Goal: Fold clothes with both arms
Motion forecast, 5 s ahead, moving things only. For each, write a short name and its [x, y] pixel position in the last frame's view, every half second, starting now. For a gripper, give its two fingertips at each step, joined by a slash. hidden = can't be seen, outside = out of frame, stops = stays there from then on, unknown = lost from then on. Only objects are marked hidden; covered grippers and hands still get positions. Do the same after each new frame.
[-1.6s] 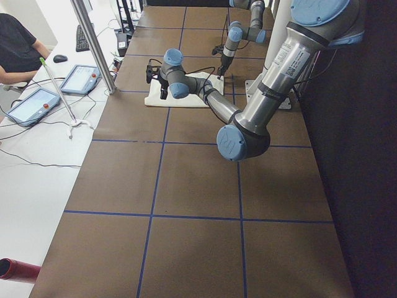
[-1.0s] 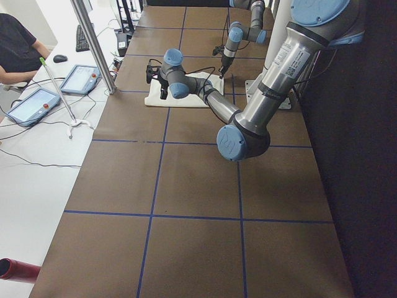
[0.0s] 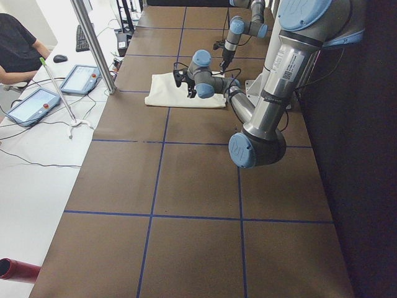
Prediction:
robot's left gripper: [190, 97]/[186, 83] [216, 103]/[211, 92] [225, 107]/[221, 98] [224, 104]/[224, 103] [227, 96]/[227, 95] [227, 85]/[226, 85] [197, 86]/[197, 86] [181, 91]/[181, 91] [177, 93]/[177, 92] [172, 95]/[172, 95] [164, 101]/[163, 96]
robot's right gripper: [221, 75]/[221, 74] [221, 74]/[222, 74] [221, 74]/[221, 74] [221, 74]/[222, 73] [222, 69]/[223, 69] [221, 59]/[221, 59] [199, 58]/[199, 58] [184, 64]/[184, 63] [179, 65]/[179, 65] [175, 67]/[175, 67] [169, 69]/[171, 67]

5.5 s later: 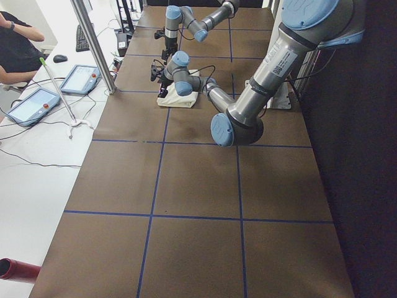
robot's left gripper: [159, 97]/[159, 84] [165, 99]/[165, 85] [179, 93]/[179, 90] [192, 98]/[192, 98] [194, 105]/[194, 105] [195, 108]/[195, 108] [196, 114]/[196, 114] [179, 133]/[179, 133] [163, 156]/[164, 155] [162, 173]/[168, 162] [166, 203]/[172, 181]
robot's right gripper: [166, 65]/[172, 61] [172, 56]/[177, 52] [177, 46]/[183, 42] [178, 44]/[184, 40] [178, 44]/[184, 40] [177, 44]/[184, 40] [184, 40]/[190, 36] [192, 29]/[195, 24] [201, 15]/[202, 11] [204, 12]/[204, 8] [203, 11]/[203, 6]

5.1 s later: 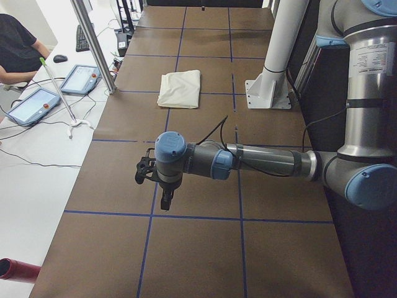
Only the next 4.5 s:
robot's left gripper: [167, 205]/[173, 183] [174, 214]/[181, 191] [174, 210]/[181, 188] [178, 201]/[185, 180] [178, 195]/[185, 174] [178, 189]/[184, 169] [183, 199]/[186, 179] [183, 194]/[187, 174] [182, 191]/[187, 171] [179, 187]/[184, 167]

